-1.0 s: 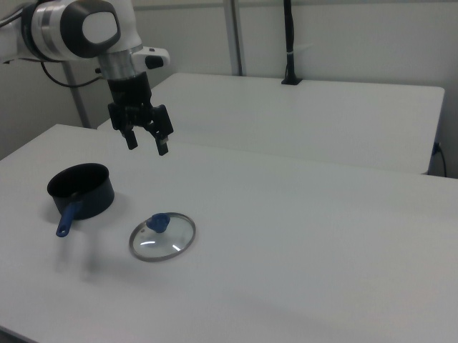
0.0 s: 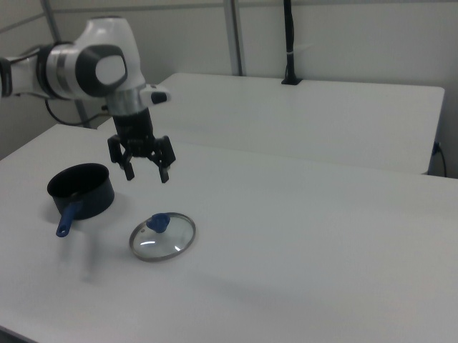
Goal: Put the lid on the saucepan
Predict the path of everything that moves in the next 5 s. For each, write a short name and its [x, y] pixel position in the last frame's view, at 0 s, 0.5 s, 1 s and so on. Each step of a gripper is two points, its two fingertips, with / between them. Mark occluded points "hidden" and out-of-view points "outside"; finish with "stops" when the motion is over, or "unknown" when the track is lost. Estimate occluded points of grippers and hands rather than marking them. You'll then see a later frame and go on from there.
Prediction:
glass lid with blue knob: [162, 235] [161, 235] [160, 236] [157, 233] [132, 209] [108, 184] [87, 169] [74, 175] [74, 179] stops
gripper: [166, 182]/[134, 180] [169, 215]/[140, 212] [170, 228]/[148, 225] [167, 228]/[149, 225] [154, 184]/[137, 181] [105, 166]/[90, 162] [93, 166]/[79, 162] [79, 171]/[64, 167] [84, 167]/[62, 159] [121, 145]/[96, 139] [150, 144]/[122, 138]

